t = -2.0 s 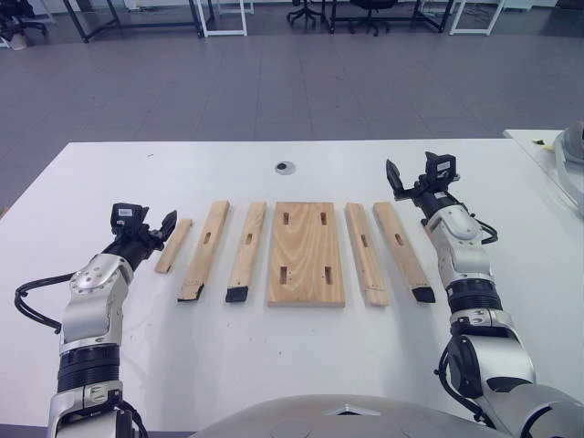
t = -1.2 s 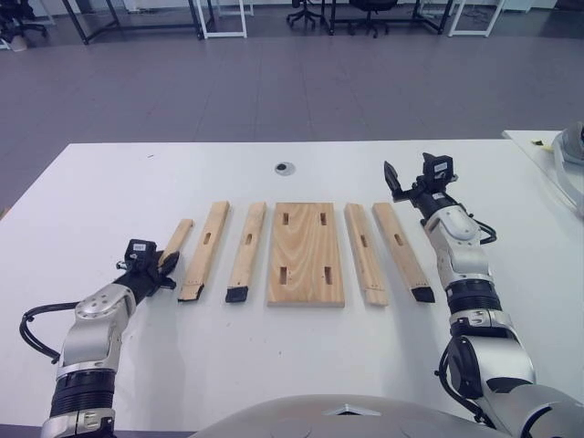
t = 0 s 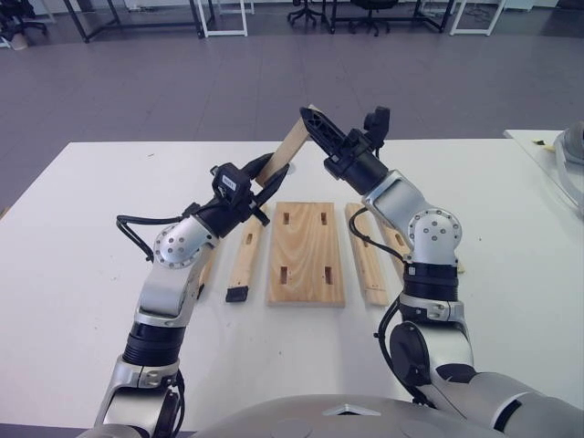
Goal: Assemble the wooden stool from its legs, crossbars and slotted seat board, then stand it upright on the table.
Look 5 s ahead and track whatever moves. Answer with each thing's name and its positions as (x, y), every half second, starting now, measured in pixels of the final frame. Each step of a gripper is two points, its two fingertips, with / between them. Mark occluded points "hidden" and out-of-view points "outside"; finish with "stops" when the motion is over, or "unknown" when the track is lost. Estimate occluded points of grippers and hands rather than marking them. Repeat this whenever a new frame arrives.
short wooden crossbar: (288, 145) (345, 157) (388, 206) (385, 218) (391, 218) (391, 218) (394, 219) (382, 197) (346, 141) (317, 142) (300, 158)
plain wooden leg: (367, 254) (367, 254) (367, 254) (371, 253) (386, 252) (387, 252) (385, 252) (365, 227) (319, 163) (285, 160) (270, 168)
wooden leg with black tip: (403, 252) (403, 252) (403, 252) (404, 252) (408, 252) (408, 251) (411, 250) (413, 248) hidden (422, 247) (422, 247)
left gripper: (274, 153)/(289, 164) (263, 166)/(280, 182) (200, 131)/(231, 142) (195, 129)/(228, 140) (193, 129)/(225, 140) (193, 131)/(225, 142) (193, 135)/(225, 145) (204, 136)/(231, 142) (230, 128)/(246, 124) (231, 120)/(244, 115) (223, 132)/(234, 128)
right gripper: (300, 108)/(314, 109) (355, 131)/(370, 134) (395, 183)/(411, 187) (389, 195)/(406, 199) (387, 204)/(404, 205) (377, 228)/(401, 224) (372, 253)/(400, 243) (360, 248)/(386, 234) (325, 196)/(348, 180) (301, 198)/(321, 178) (297, 207)/(314, 182)

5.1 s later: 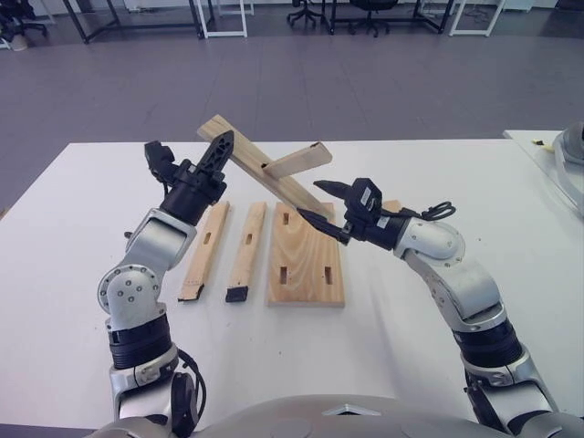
short wooden crossbar: (297, 161) (266, 214) (267, 224) (282, 227) (306, 247) (316, 257) (299, 248) stops
slotted wooden seat board: (306, 254) (306, 254) (308, 255) (303, 256) (310, 261) (315, 264) (306, 258) stops
plain wooden leg: (267, 170) (222, 226) (226, 237) (234, 232) (256, 236) (267, 238) (251, 227) stops
left gripper: (222, 135)/(232, 131) (185, 197)/(195, 193) (187, 210)/(198, 204) (197, 203)/(216, 195) (229, 209)/(251, 205) (234, 195)/(264, 193) (156, 83)/(222, 88) (169, 156)/(218, 168) (197, 235)/(227, 253) (213, 251)/(240, 270) (222, 260)/(244, 275)
right gripper: (297, 208)/(313, 183) (342, 230)/(366, 203) (340, 224)/(366, 201) (346, 217)/(373, 195) (353, 214)/(381, 192) (352, 216)/(380, 193) (345, 223)/(371, 200) (369, 209)/(398, 191) (383, 200)/(415, 185) (374, 204)/(404, 189) (367, 205)/(397, 190)

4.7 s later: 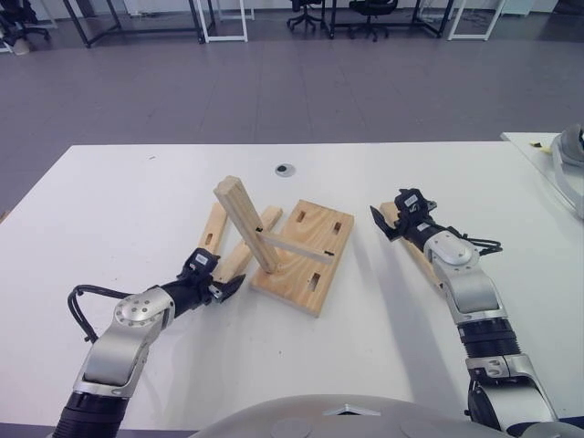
short wooden crossbar: (296, 246) (297, 247) (306, 253) (302, 245) (296, 235) stops
wooden leg with black tip: (244, 252) (250, 251) (258, 251) (241, 213) (232, 150) (270, 49) (285, 52) (301, 55) (351, 148) (388, 218) (373, 225)
slotted wooden seat board: (304, 257) (305, 258) (312, 263) (303, 254) (293, 244) stops
left gripper: (219, 256)/(245, 275) (224, 263)/(243, 276) (231, 267)/(250, 279) (215, 236)/(236, 245) (202, 181)/(226, 191) (220, 88)/(249, 111) (227, 94)/(255, 120) (233, 100)/(260, 128) (199, 152)/(232, 170) (188, 197)/(221, 211) (198, 203)/(230, 219)
right gripper: (370, 205)/(400, 190) (365, 204)/(395, 190) (368, 229)/(391, 213) (352, 207)/(375, 192) (332, 146)/(354, 136) (321, 12)/(335, 12) (337, 6)/(352, 6) (352, 1)/(369, 1) (384, 102)/(401, 103) (412, 179)/(428, 182) (397, 185)/(413, 188)

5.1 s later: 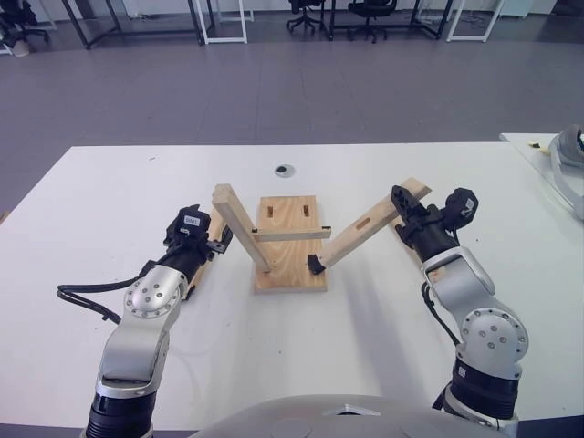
short wooden crossbar: (292, 235) (308, 227) (316, 220) (320, 218) (334, 217) (337, 217) (338, 217) (339, 216) stops
wooden leg with black tip: (370, 226) (375, 213) (368, 203) (371, 201) (387, 197) (400, 191) (395, 193) (390, 194) (391, 188) (392, 191) (398, 193)
slotted wooden seat board: (290, 245) (299, 240) (303, 238) (306, 237) (314, 236) stops
plain wooden leg: (242, 228) (260, 225) (269, 223) (275, 223) (292, 223) (296, 223) (296, 223) (298, 221) stops
left gripper: (199, 204)/(231, 220) (210, 199)/(244, 213) (214, 200)/(248, 213) (216, 201)/(249, 214) (227, 193)/(262, 206) (228, 192)/(262, 203) (226, 192)/(259, 204) (226, 194)/(259, 205) (227, 196)/(261, 207) stops
right gripper: (393, 186)/(409, 189) (393, 172)/(412, 178) (375, 162)/(399, 168) (378, 161)/(402, 168) (401, 156)/(420, 161) (421, 151)/(438, 155) (415, 151)/(432, 155) (407, 151)/(425, 155) (407, 145)/(425, 150) (410, 151)/(428, 155) (418, 153)/(435, 157)

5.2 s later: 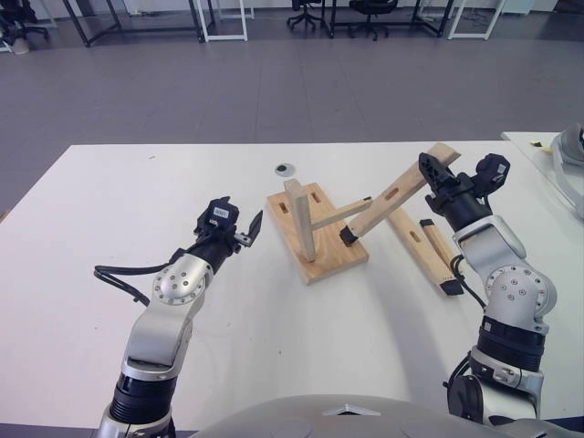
short wooden crossbar: (341, 214) (346, 210) (350, 206) (353, 200) (354, 198) (350, 202) (342, 202) (339, 205) (339, 211) (336, 214) (332, 210)
wooden leg with black tip: (400, 194) (396, 194) (393, 194) (387, 194) (387, 194) (387, 194) (380, 192) (379, 194) (380, 199) (379, 200) (374, 198)
plain wooden leg: (300, 220) (305, 218) (310, 215) (314, 214) (315, 210) (309, 211) (301, 212) (298, 213) (297, 216) (294, 218) (288, 217)
right gripper: (421, 153)/(438, 158) (411, 155)/(431, 159) (401, 157)/(423, 161) (389, 158)/(414, 162) (391, 158)/(415, 162) (384, 170)/(409, 172) (377, 162)/(404, 165) (374, 160)/(403, 161) (367, 175)/(398, 169) (363, 181)/(395, 174) (366, 149)/(404, 149)

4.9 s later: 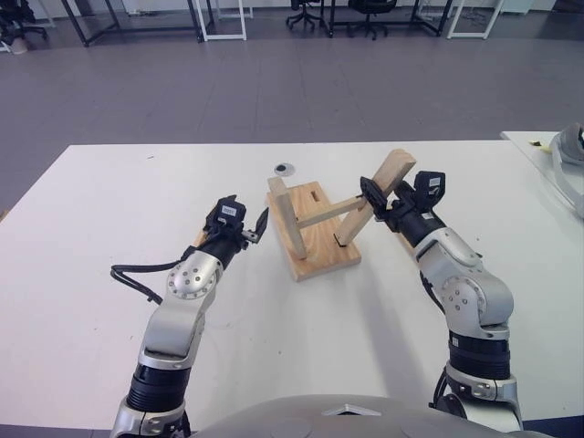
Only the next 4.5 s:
short wooden crossbar: (331, 211) (333, 209) (333, 209) (324, 213) (315, 217) (307, 224) (312, 228) stops
wooden leg with black tip: (374, 198) (374, 198) (374, 198) (368, 201) (362, 204) (357, 218) (362, 220) stops
slotted wooden seat board: (313, 231) (313, 231) (313, 231) (310, 232) (308, 233) (302, 241) (306, 240) stops
plain wooden leg: (287, 217) (290, 217) (290, 217) (279, 217) (268, 216) (256, 213) (263, 220) (266, 224) (264, 223) (262, 221)
left gripper: (236, 195)/(268, 207) (233, 194)/(266, 206) (231, 195)/(264, 207) (223, 198)/(258, 207) (215, 200)/(252, 206) (204, 193)/(245, 199) (138, 55)/(202, 57) (185, 79)/(238, 83) (184, 157)/(226, 158) (187, 190)/(227, 193)
right gripper: (360, 177)/(394, 179) (389, 36)/(445, 32) (321, 157)/(340, 149) (346, 161)/(356, 150) (370, 166)/(372, 151) (378, 173)/(376, 158) (453, 50)/(479, 45) (407, 88)/(421, 82) (393, 161)/(392, 150) (394, 176)/(393, 163)

